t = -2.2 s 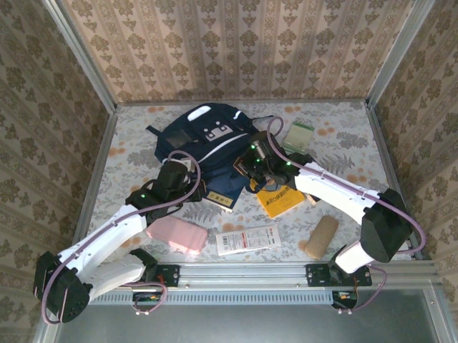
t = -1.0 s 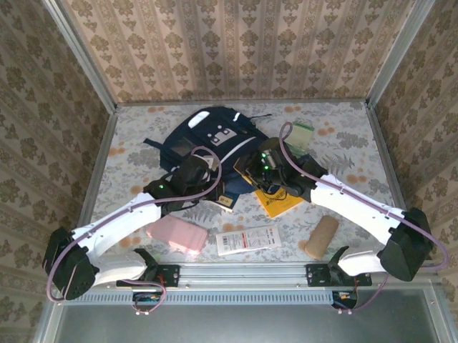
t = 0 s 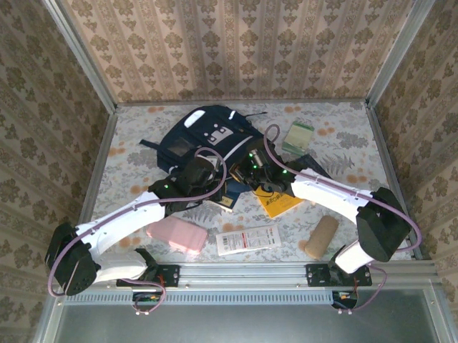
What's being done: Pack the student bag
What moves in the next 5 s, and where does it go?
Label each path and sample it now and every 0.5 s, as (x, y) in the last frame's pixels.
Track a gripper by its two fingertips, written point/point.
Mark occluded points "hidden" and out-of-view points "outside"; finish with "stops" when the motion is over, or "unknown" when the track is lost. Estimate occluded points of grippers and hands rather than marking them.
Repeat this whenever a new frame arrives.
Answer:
navy backpack: (208, 146) (208, 146) (210, 146) (212, 145) (213, 145) (215, 145) (217, 144) (219, 144) (220, 144) (217, 144) (202, 140)
robot's left gripper: (223, 186)/(223, 186) (220, 185)/(220, 185) (220, 185)/(220, 185) (219, 183)/(219, 183) (221, 182)/(221, 182) (222, 180)/(222, 180) (220, 180)/(220, 180) (208, 181)/(208, 181) (197, 183)/(197, 183) (182, 184)/(189, 180) (170, 180)/(181, 174)
robot's right gripper: (232, 171)/(232, 172) (236, 161)/(241, 167) (233, 170)/(240, 178) (244, 178)/(254, 190) (237, 172)/(245, 190) (234, 168)/(237, 174) (238, 167)/(239, 170) (242, 164)/(244, 167) (244, 166)/(245, 168) (242, 170)/(244, 172) (222, 163)/(225, 166)

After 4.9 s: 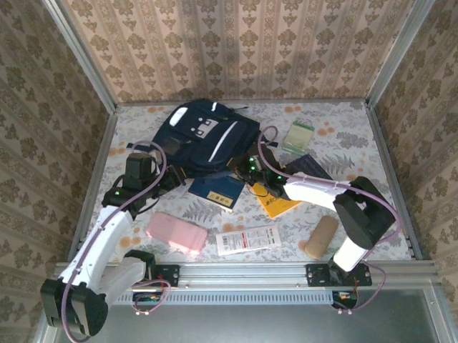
navy backpack: (205, 140) (195, 141) stops
pink pencil case: (177, 232) (177, 232) (177, 232) (177, 232) (179, 233) (181, 231) (182, 224) (183, 207) (185, 202) (195, 194) (233, 169)
robot's left gripper: (172, 180)/(182, 174) (167, 182)/(178, 176) (152, 203)/(172, 186) (147, 239)/(168, 220) (155, 237)/(172, 216) (161, 232)/(175, 212) (161, 227)/(174, 208) (160, 206)/(171, 185) (164, 203)/(172, 182) (167, 200)/(175, 178) (174, 177)/(192, 158)
robot's right gripper: (229, 165)/(231, 167) (213, 164)/(225, 169) (232, 166)/(254, 163) (241, 170)/(267, 165) (240, 171)/(266, 166) (232, 174)/(256, 170) (229, 177)/(252, 173) (215, 192)/(229, 190) (200, 204)/(209, 203) (201, 205)/(204, 204) (244, 175)/(248, 176)

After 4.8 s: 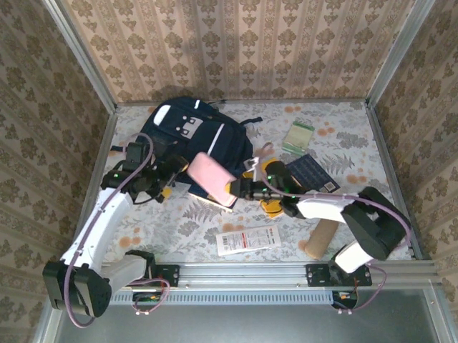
navy backpack: (192, 141) (192, 141) (192, 141) (195, 143) (199, 144) (192, 142) (193, 146) (191, 146) (193, 149) (196, 152) (198, 156)
pink pencil case: (213, 179) (273, 150) (282, 152) (283, 155) (283, 159) (251, 157) (230, 152) (223, 151) (221, 153) (219, 155) (217, 157)
robot's left gripper: (170, 189)/(185, 167) (191, 150)/(212, 143) (205, 133)/(219, 132) (213, 141)/(223, 139) (219, 142)/(219, 142) (203, 119)/(203, 119) (210, 134)/(217, 133) (220, 142)/(234, 147) (221, 135)/(232, 141) (221, 135)/(221, 136) (191, 117)/(191, 117)
robot's right gripper: (225, 188)/(228, 189) (275, 165)/(280, 167) (284, 166)/(289, 168) (290, 167)/(295, 170) (285, 170)/(289, 173) (262, 167)/(266, 169) (236, 159)/(238, 163) (232, 159)/(234, 163) (232, 157)/(234, 161) (231, 159)/(234, 163) (225, 163)/(229, 166)

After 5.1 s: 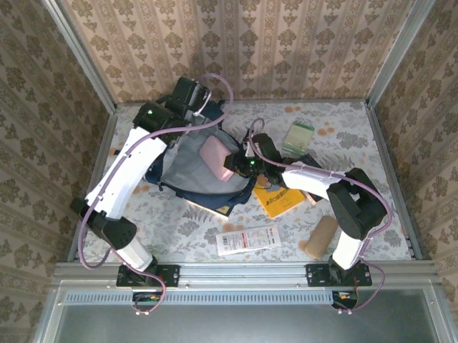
navy backpack: (199, 156) (198, 156) (188, 150) (185, 147) (180, 148) (178, 148) (178, 148) (177, 147) (176, 146) (180, 148) (182, 150)
pink pencil case: (217, 158) (198, 149) (180, 140) (176, 144) hidden hidden hidden hidden hidden (174, 144) (175, 148)
brown glasses case: (321, 237) (321, 237) (321, 237) (321, 237) (321, 237) (321, 237) (321, 237) (317, 234) (311, 229) (280, 204) (241, 186)
robot's left gripper: (187, 116)/(187, 117) (190, 121)/(190, 121) (180, 115)/(180, 115) (178, 113)/(178, 113) (193, 128)/(194, 128) (204, 139)/(205, 139) (205, 139)/(205, 139) (201, 137)/(202, 137) (200, 136)/(200, 136) (193, 126)/(193, 126) (181, 120)/(181, 120)
robot's right gripper: (224, 164)/(228, 167) (205, 153)/(209, 157) (178, 131)/(187, 139) (190, 140)/(208, 141) (231, 151)/(250, 144) (300, 185)/(326, 196) (312, 218)/(335, 235) (307, 221)/(326, 238) (308, 220)/(319, 231) (283, 198)/(295, 205) (223, 161)/(235, 166)

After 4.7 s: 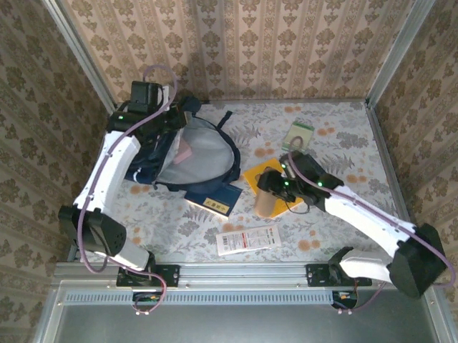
navy backpack: (181, 148) (183, 152) (185, 156) (181, 156) (179, 155) (178, 155) (177, 155) (174, 156) (170, 158) (167, 159) (164, 159)
pink pencil case: (174, 144) (176, 150) (177, 156) (177, 157) (176, 157) (175, 156) (173, 156) (172, 155) hidden hidden hidden
brown glasses case: (268, 194) (224, 181) (180, 169) (165, 167) (165, 164) (165, 163) (165, 163) (164, 163) hidden hidden hidden
robot's left gripper: (184, 120)/(184, 119) (181, 122)/(181, 121) (178, 116)/(179, 116) (179, 116)/(179, 116) (175, 113)/(175, 113) (169, 115)/(169, 114) (166, 118)/(166, 118) (151, 110)/(151, 109) (185, 138)/(186, 138) (196, 149)/(196, 149) (203, 157)/(203, 157)
robot's right gripper: (260, 184)/(272, 190) (205, 152)/(217, 157) (169, 160)/(180, 164) (153, 156)/(165, 160) (144, 152)/(162, 161) (151, 160)/(172, 163) (181, 152)/(205, 151) (220, 156)/(243, 154) (275, 140)/(295, 147) (286, 127)/(303, 134) (285, 128)/(301, 135)

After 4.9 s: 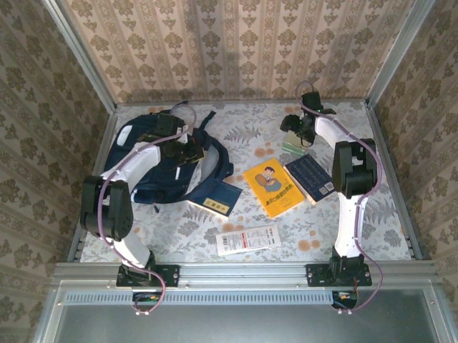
light green notepad pack: (298, 138) (282, 143) (266, 149) (256, 152) (257, 153) (258, 153) (257, 154) (256, 156) (256, 159) (255, 162) (253, 165)
yellow book: (274, 187) (271, 190) (268, 193) (266, 194) (266, 194) (266, 195) (265, 196) (264, 197) stops
blue book with yellow label: (214, 195) (213, 198) (212, 201) (211, 203) (211, 203) (210, 203) (209, 205) stops
robot's left gripper: (203, 156)/(203, 156) (195, 160)/(201, 158) (184, 153)/(198, 149) (217, 135)/(231, 133) (240, 161)/(251, 156) (241, 162)/(252, 157) (238, 166)/(248, 162) (236, 167)/(245, 164) stops
robot's right gripper: (285, 128)/(302, 136) (278, 135)/(294, 144) (250, 139)/(263, 150) (256, 121)/(270, 131) (254, 132)/(270, 137) (254, 139)/(270, 142) (261, 137)/(269, 144) (263, 141)/(268, 147) (261, 151)/(271, 154) (259, 155)/(270, 156) (259, 158)/(265, 165)

